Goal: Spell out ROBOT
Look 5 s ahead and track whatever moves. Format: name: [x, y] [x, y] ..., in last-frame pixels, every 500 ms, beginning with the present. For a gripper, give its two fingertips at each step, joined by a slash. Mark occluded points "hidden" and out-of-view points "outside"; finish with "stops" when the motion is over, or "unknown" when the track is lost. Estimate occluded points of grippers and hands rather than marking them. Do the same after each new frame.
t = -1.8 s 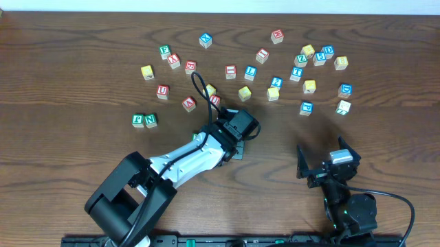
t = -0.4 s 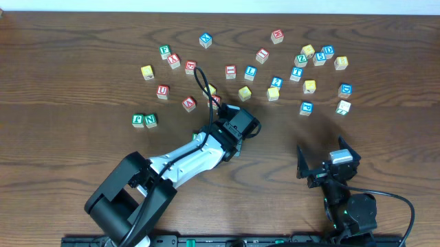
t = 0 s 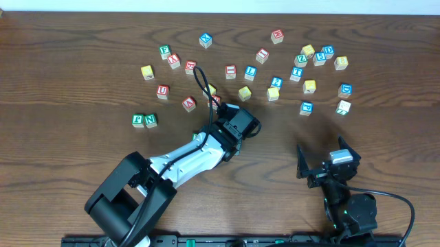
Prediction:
robot's left gripper: [218, 135]/[225, 137] [219, 137]/[227, 138] [221, 143]/[229, 144] [217, 141]/[224, 140] [218, 141]/[225, 142] [219, 140]/[226, 140] [215, 139]/[223, 139] [216, 140]/[224, 140] [212, 139]/[229, 140] [215, 138]/[229, 139] [215, 117]/[232, 119]

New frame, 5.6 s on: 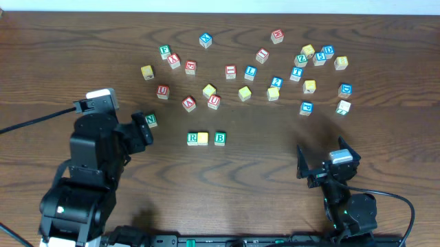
robot's left gripper: [108, 117]/[143, 110] [121, 114]/[156, 109] stops
robot's right gripper: [299, 146]/[336, 137] [299, 146]/[336, 137] [297, 145]/[331, 134] [277, 103]/[312, 93] [264, 93]/[296, 86] [239, 93]/[269, 82] [241, 94]/[261, 88] [238, 86]/[257, 81] [239, 93]/[252, 89] [239, 95]/[246, 93] [240, 97]/[245, 96]

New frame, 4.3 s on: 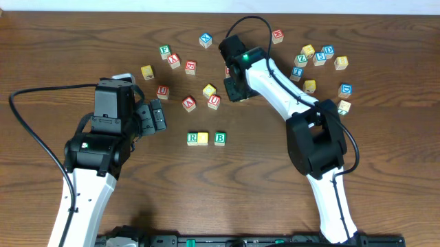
robot's right gripper: [237, 95]/[248, 92] [239, 95]/[245, 93] [241, 104]/[247, 103] [238, 110]/[243, 109] [237, 113]/[243, 112] [239, 133]/[245, 132] [237, 145]/[243, 144] [224, 147]/[230, 146] [228, 143]/[233, 143] [228, 139]/[234, 138] [225, 135]/[230, 135]

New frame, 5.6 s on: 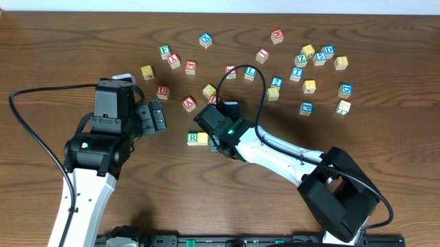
robot's right gripper: [224, 138]/[229, 138] [223, 139]/[229, 139] [226, 139]/[232, 139] [230, 141]/[235, 141] [231, 140]/[236, 140] [227, 138]/[233, 138] [225, 141]/[234, 141] [225, 142]/[238, 143] [227, 136]/[240, 136] [247, 105]/[264, 105] [290, 71]/[317, 78]

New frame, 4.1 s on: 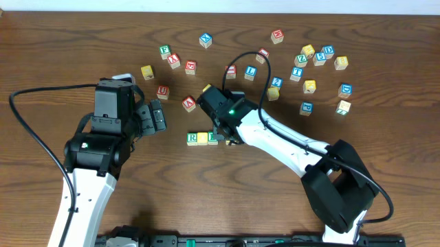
robot's right gripper: [226, 129]/[239, 130] [263, 92]/[285, 94] [285, 65]/[311, 75] [294, 70]/[317, 80] [290, 63]/[311, 72] [289, 64]/[308, 72] [290, 62]/[309, 70] [289, 68]/[307, 75] [289, 69]/[304, 77] [293, 72]/[303, 76] [294, 72]/[302, 76]

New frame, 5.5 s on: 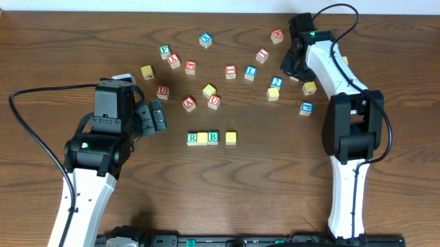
robot's right gripper: [295, 73]/[300, 75] [292, 77]/[298, 78] [258, 126]/[264, 127] [249, 139]/[254, 140] [246, 143]/[251, 144] [244, 140]/[249, 141] stops

